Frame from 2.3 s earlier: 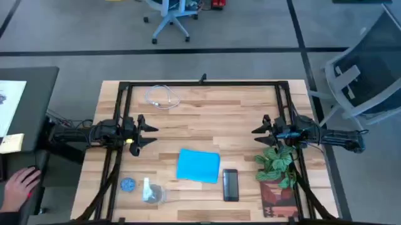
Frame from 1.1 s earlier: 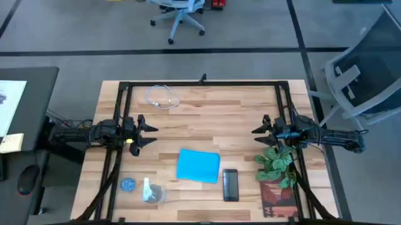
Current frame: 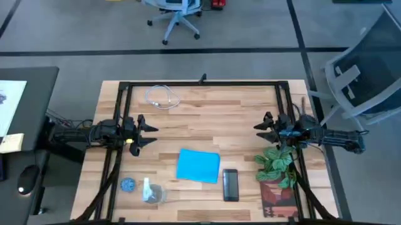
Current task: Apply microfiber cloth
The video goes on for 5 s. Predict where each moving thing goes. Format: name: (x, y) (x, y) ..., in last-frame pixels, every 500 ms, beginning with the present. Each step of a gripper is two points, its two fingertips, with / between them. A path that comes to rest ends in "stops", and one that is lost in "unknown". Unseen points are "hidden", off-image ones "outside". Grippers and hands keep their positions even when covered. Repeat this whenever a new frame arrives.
blue microfiber cloth: (198, 166) (198, 166) (198, 166) (198, 166) (198, 166) (197, 165) (200, 148) (205, 141) stops
right gripper: (253, 128)/(256, 134) (257, 128)/(262, 133) (242, 138)/(247, 149) (227, 153)/(231, 163) (212, 167)/(216, 177) (201, 165)/(202, 171) (204, 149)/(205, 153) (208, 141)/(209, 146) (220, 162)/(225, 166) (224, 181)/(237, 183) (221, 181)/(233, 184)

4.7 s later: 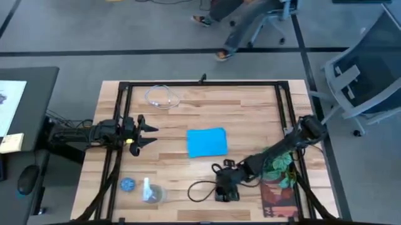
black smartphone: (230, 184) (223, 177) (216, 169) (216, 169) (216, 169) (215, 169) (214, 168) (210, 159) (207, 151) (203, 142) (196, 133)
left gripper: (159, 129)/(157, 139) (159, 129)/(157, 139) (159, 129)/(157, 139) (155, 121)/(154, 129) (170, 127)/(170, 134) (193, 147)/(192, 152) (210, 162)/(208, 165) (201, 154)/(200, 156) (193, 145)/(193, 147) (185, 137)/(185, 138) (180, 129)/(180, 132)
right gripper: (222, 184)/(238, 186) (220, 179)/(230, 184) (219, 174)/(222, 182) (218, 169)/(218, 181) (218, 169)/(218, 181) (219, 168)/(217, 178) (218, 165)/(216, 174) (214, 158)/(213, 164) (209, 150)/(209, 155) (203, 142)/(204, 145) (196, 134)/(197, 137)

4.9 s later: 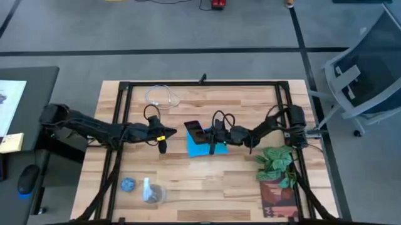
black smartphone: (196, 133) (195, 135) (200, 141) (201, 142) (201, 143) (201, 140) stops
left gripper: (177, 130)/(177, 131) (194, 126)/(192, 135) (200, 139)/(200, 141) (205, 141)/(205, 144) (208, 141)/(207, 146) (189, 139)/(189, 147) (161, 156)/(161, 163) (151, 171)/(148, 182) (149, 179)/(145, 193) (154, 182)/(148, 193) (159, 179)/(154, 187)
right gripper: (196, 133)/(197, 136) (193, 136)/(194, 139) (199, 141)/(199, 145) (206, 135)/(206, 144) (206, 135)/(205, 143) (202, 134)/(202, 139) (201, 132)/(202, 136) stops

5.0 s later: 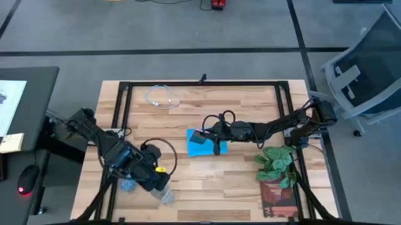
clear spray bottle: (161, 191) (166, 170) (171, 166) (176, 165) (176, 165) (176, 165) (180, 167) (182, 169) (186, 170) (190, 171) (194, 172)
left gripper: (159, 179)/(154, 187) (165, 160)/(161, 168) (170, 157)/(166, 166) (175, 157)/(171, 169) (162, 158)/(162, 169) (160, 158)/(160, 168) (169, 163)/(167, 173) (173, 162)/(171, 172) (179, 157)/(179, 173) (185, 156)/(186, 174) (191, 158)/(193, 177)

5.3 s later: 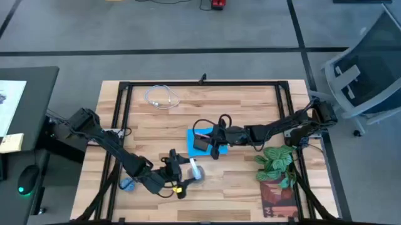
clear spray bottle: (196, 173) (199, 176) (200, 178) (198, 180) (195, 181) (184, 180) (176, 176) (174, 165) (177, 156) (179, 157) (180, 157)
left gripper: (195, 159)/(197, 179) (200, 164)/(200, 182) (202, 167)/(201, 185) (203, 172)/(201, 189) (201, 177)/(199, 192) (190, 176)/(188, 191) (181, 172)/(177, 187) (180, 159)/(178, 173) (185, 151)/(184, 164) (181, 144)/(181, 161) (178, 137)/(178, 157)

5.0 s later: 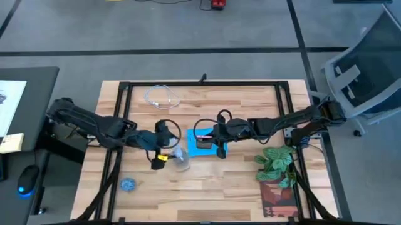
black smartphone: (204, 142) (204, 142) (204, 142) (204, 143) (205, 142) (208, 136) stops
clear spray bottle: (180, 157) (181, 155) (182, 154) (172, 145) (156, 131) stops
left gripper: (178, 137)/(178, 157) (179, 131)/(179, 150) (187, 142)/(182, 161) (173, 136)/(170, 148) (156, 122)/(154, 131) (153, 119)/(151, 128) (148, 111)/(145, 126) (189, 113)/(190, 128) (201, 135)/(206, 146) (188, 152)/(191, 157) (180, 154)/(182, 157)
right gripper: (202, 138)/(203, 141) (202, 138)/(203, 141) (202, 139)/(203, 142) (202, 139)/(203, 142) (203, 138)/(203, 141) (206, 131)/(206, 134) stops

